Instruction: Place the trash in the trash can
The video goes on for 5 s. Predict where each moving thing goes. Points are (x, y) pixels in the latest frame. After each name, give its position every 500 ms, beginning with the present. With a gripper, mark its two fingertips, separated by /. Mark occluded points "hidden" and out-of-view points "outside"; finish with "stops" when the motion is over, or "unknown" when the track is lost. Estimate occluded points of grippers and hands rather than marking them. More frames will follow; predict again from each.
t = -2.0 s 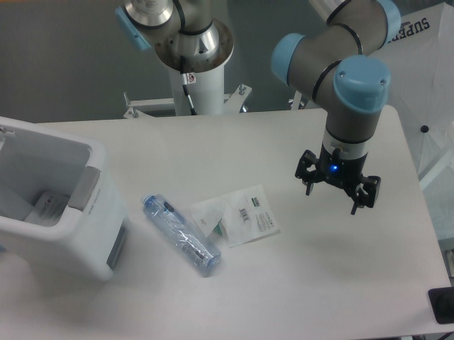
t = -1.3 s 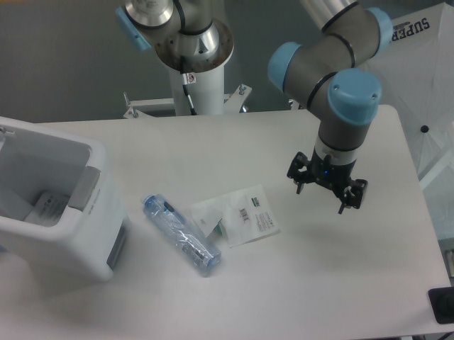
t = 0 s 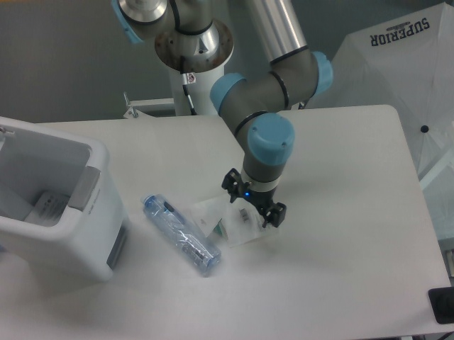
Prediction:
white plastic packet: (237, 216) (237, 216) (240, 216) (248, 220) (258, 225) (258, 224) (235, 232) (177, 228) (89, 184) (39, 163) (31, 170)
gripper: (266, 223)/(236, 201) (242, 226)/(214, 201) (216, 224)/(202, 211) (211, 220)/(211, 220) (226, 218)/(226, 218) (240, 213)/(240, 213) (234, 220)/(234, 220) (177, 204)/(177, 204) (68, 133)/(68, 133) outside outside

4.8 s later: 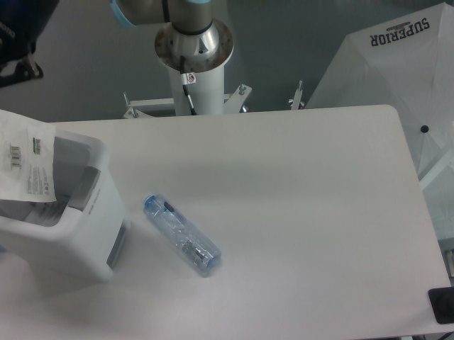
white plastic packet: (20, 156) (52, 198) (45, 208) stops
gripper: outside (6, 134)/outside (119, 166)/(61, 137) (234, 224)/(185, 211) (253, 240)/(206, 231) (256, 244)/(209, 235) (256, 245)/(210, 236) (257, 245)/(211, 236) (263, 244)/(218, 238) (246, 252)/(204, 248) (230, 234)/(191, 240)

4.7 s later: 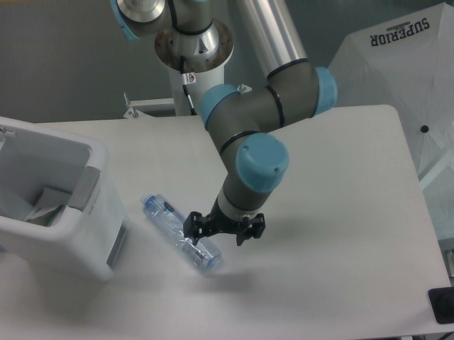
clear plastic bottle: (182, 234) (182, 234) (180, 234) (185, 231) (192, 228) (196, 235) (202, 245) (198, 254) (154, 237) (71, 194) (17, 181)
gripper: (237, 243)/(196, 242) (226, 237)/(188, 245) (217, 243)/(181, 253) (220, 246)/(184, 258) (215, 251)/(191, 258) (216, 259)/(194, 266) (223, 272)/(199, 279) (226, 275)/(196, 281) (192, 267)/(153, 265) (86, 213)/(37, 195) (12, 205)/outside

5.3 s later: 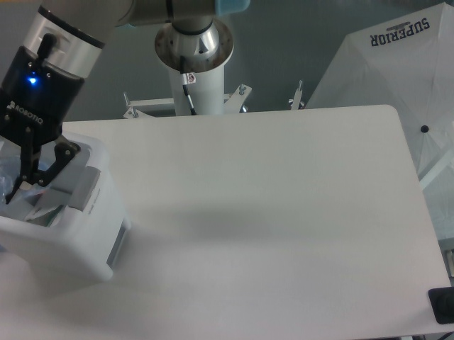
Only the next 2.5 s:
clear plastic bottle: (14, 177) (19, 182) (43, 207) hidden hidden hidden
gripper: (9, 202)/outside (9, 200)/outside (24, 188)/outside (70, 179)/(15, 148) (241, 184)/(181, 168) (316, 206)/(266, 198)

